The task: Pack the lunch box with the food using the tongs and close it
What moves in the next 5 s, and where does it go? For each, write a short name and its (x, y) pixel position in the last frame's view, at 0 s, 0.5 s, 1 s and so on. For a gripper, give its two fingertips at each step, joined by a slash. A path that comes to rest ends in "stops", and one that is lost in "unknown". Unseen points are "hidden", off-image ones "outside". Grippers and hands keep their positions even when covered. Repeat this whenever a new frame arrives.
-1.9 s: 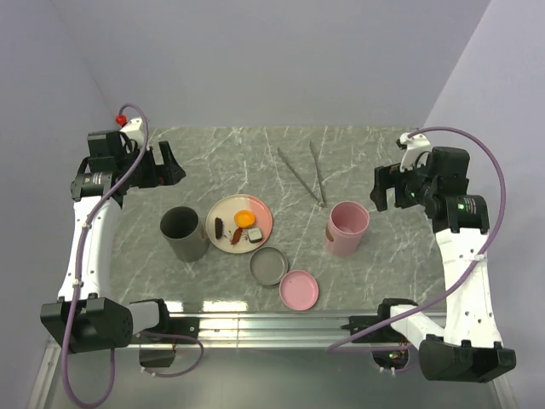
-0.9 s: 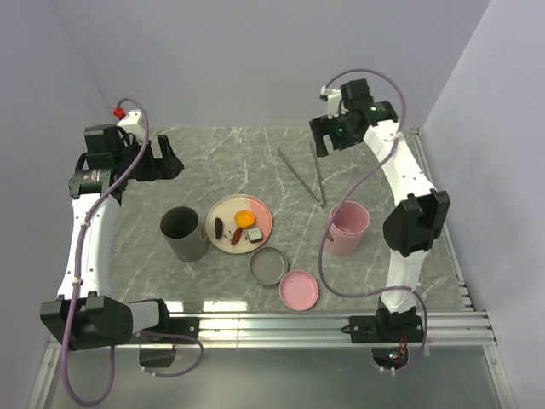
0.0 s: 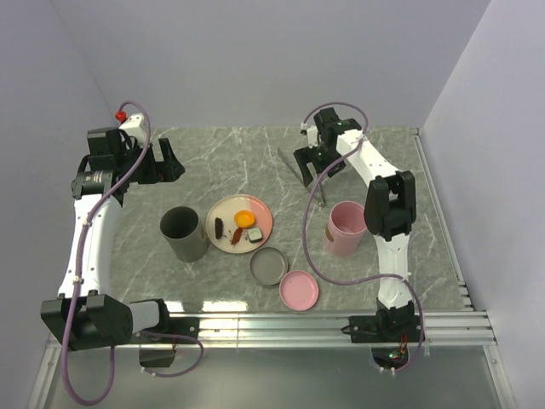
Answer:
metal tongs: (308, 175) (308, 175) (308, 175) (308, 175) (308, 173) (304, 162) (299, 152) (287, 156) (259, 193) (257, 198) (256, 201)
robot's left gripper: (156, 170)/(184, 169) (156, 170)/(184, 168) (156, 170)/(184, 168) (157, 171)/(184, 169) (158, 173)/(185, 170) (159, 173)/(186, 171) (162, 172)/(188, 171) (177, 167)/(200, 181) (219, 167)/(229, 201) (239, 184)/(242, 216) (240, 186)/(242, 210)
robot's right gripper: (306, 186)/(328, 177) (303, 195)/(324, 186) (302, 191)/(323, 182) (302, 187)/(321, 178) (302, 186)/(320, 178) (302, 182)/(318, 176) (299, 160)/(316, 154) (290, 166)/(302, 158) (260, 205)/(267, 195) (256, 209)/(262, 199) (252, 215)/(257, 205)

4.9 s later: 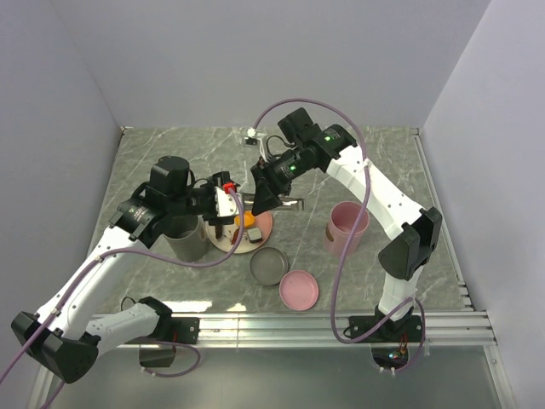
metal tongs: (256, 201) (256, 203) (256, 204) (263, 190) (285, 190) (294, 199) (286, 205) (279, 208) (276, 208) (276, 208) (295, 187)
orange round food piece: (244, 219) (244, 219) (244, 219) (244, 219) (244, 219) (244, 219) (244, 219) (244, 219) (237, 219) (235, 219) (247, 189)
robot's left gripper: (239, 186)/(242, 210) (240, 188)/(242, 208) (240, 190)/(241, 208) (232, 177)/(241, 211) (195, 159)/(220, 183) (160, 154)/(183, 154) (154, 164)/(174, 161) (154, 159)/(174, 158) stops
robot's right gripper: (252, 214)/(258, 204) (251, 216)/(256, 206) (251, 216)/(256, 206) (261, 204)/(267, 196) (290, 198)/(299, 190) (297, 210)/(306, 202) (289, 212)/(298, 207) (282, 215)/(290, 212) (278, 214)/(284, 213) (279, 214)/(283, 214) (287, 199)/(290, 199)

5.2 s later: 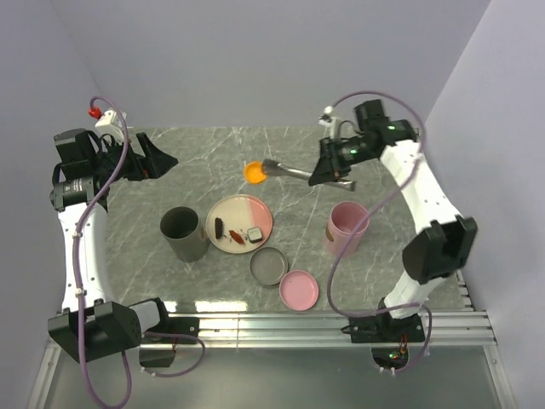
metal tongs: (307, 176) (372, 185) (391, 210) (400, 229) (396, 234) (391, 233) (381, 187) (330, 176) (296, 204) (278, 222) (276, 228)
orange round food piece: (255, 172) (319, 164) (344, 184) (359, 201) (354, 207) (343, 226) (344, 234) stops
robot's left gripper: (154, 161)/(176, 160) (159, 158)/(182, 159) (159, 154)/(183, 156) (160, 155)/(183, 156) (161, 153)/(184, 155) (162, 155)/(184, 156) (164, 154)/(186, 156) (162, 160)/(185, 160) (159, 162)/(183, 161) stops
robot's right gripper: (309, 183)/(312, 182) (372, 191)/(375, 190) (391, 227)/(397, 225) (396, 236)/(402, 234) (391, 241)/(398, 239) (387, 242)/(397, 239) (379, 199)/(390, 194) (330, 185)/(340, 177) (293, 223)/(301, 212) (281, 235)/(292, 222) (279, 239)/(291, 227)

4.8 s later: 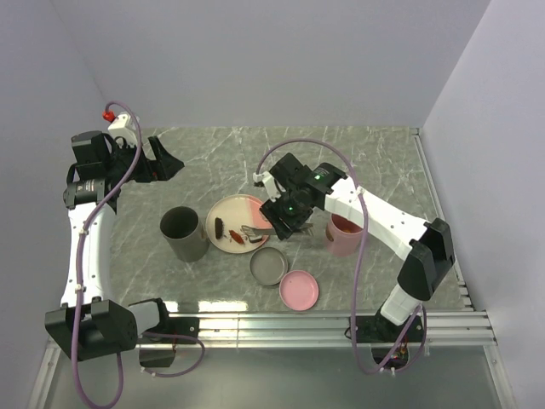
metal tongs: (277, 227) (275, 229) (274, 232) (285, 219) (306, 192) (346, 200) (375, 225) (380, 237) (377, 223) (353, 183) (303, 200)
black and white sushi piece: (255, 234) (255, 234) (255, 234) (263, 216) (280, 181) (318, 178) (348, 199) (353, 214) hidden hidden hidden
robot's left gripper: (158, 164)/(182, 163) (158, 164)/(183, 163) (158, 163)/(182, 163) (157, 163)/(182, 163) (156, 162)/(182, 163) (156, 161)/(181, 162) (160, 159)/(184, 160) (160, 159)/(184, 161) (160, 162)/(184, 166) (182, 170)/(202, 186) (188, 167)/(209, 182)
robot's right gripper: (281, 237)/(293, 225) (278, 240)/(290, 228) (277, 244)/(286, 234) (275, 236)/(283, 228) (293, 201)/(301, 195) (345, 200)/(356, 193) (377, 233)/(389, 227) (376, 249)/(390, 242) (374, 234)/(391, 226) (354, 190)/(369, 183) (306, 204)/(316, 194)

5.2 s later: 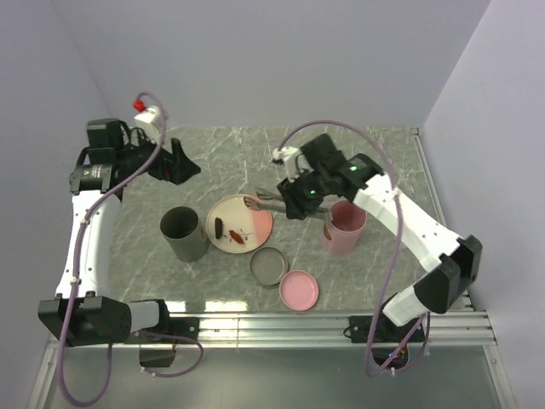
metal tongs: (287, 205) (261, 233) (259, 233) (259, 223) (258, 212) (245, 199) (224, 204) (217, 215) (233, 210) (257, 209) (247, 218)
reddish-brown food piece: (237, 237) (237, 237) (237, 237) (233, 223) (229, 207) (209, 191) (188, 199) (183, 216) hidden hidden hidden
robot's left gripper: (177, 159)/(200, 168) (167, 153)/(190, 156) (166, 152)/(189, 156) (166, 152)/(189, 156) (167, 152)/(190, 156) (161, 148)/(183, 147) stops
robot's right gripper: (288, 216)/(297, 207) (267, 243)/(273, 234) (265, 243)/(272, 233) (265, 245)/(269, 238) (267, 233)/(272, 227) (248, 200)/(253, 194) (227, 216)/(230, 209) (221, 229)/(228, 217) (242, 215)/(250, 203) (259, 220)/(269, 211) (246, 231)/(256, 224)

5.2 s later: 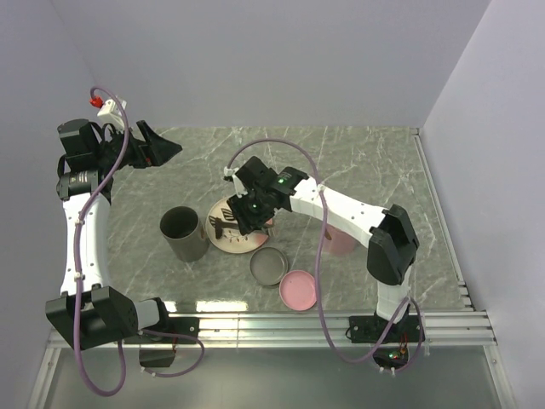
metal tongs: (242, 222) (241, 227) (243, 226) (247, 222) (250, 220) (260, 196) (252, 192) (236, 204) (220, 215) (278, 194) (362, 162)
dark oblong food piece: (219, 228) (220, 227) (225, 226) (230, 220) (233, 216) (237, 187) hidden hidden hidden hidden hidden
robot's left gripper: (160, 147)/(180, 146) (160, 147)/(180, 146) (160, 147)/(180, 146) (160, 147)/(180, 146) (160, 147)/(180, 146) (159, 149)/(178, 146) (154, 150)/(171, 144) (149, 148)/(165, 140) stops
robot's right gripper: (242, 233)/(253, 226) (241, 238)/(251, 230) (247, 234)/(254, 229) (252, 231)/(260, 225) (253, 231)/(261, 225) (266, 207)/(273, 203) (254, 202)/(259, 196) (225, 223)/(229, 216) (220, 231)/(227, 219) (237, 196)/(246, 185) (356, 148)/(370, 146)

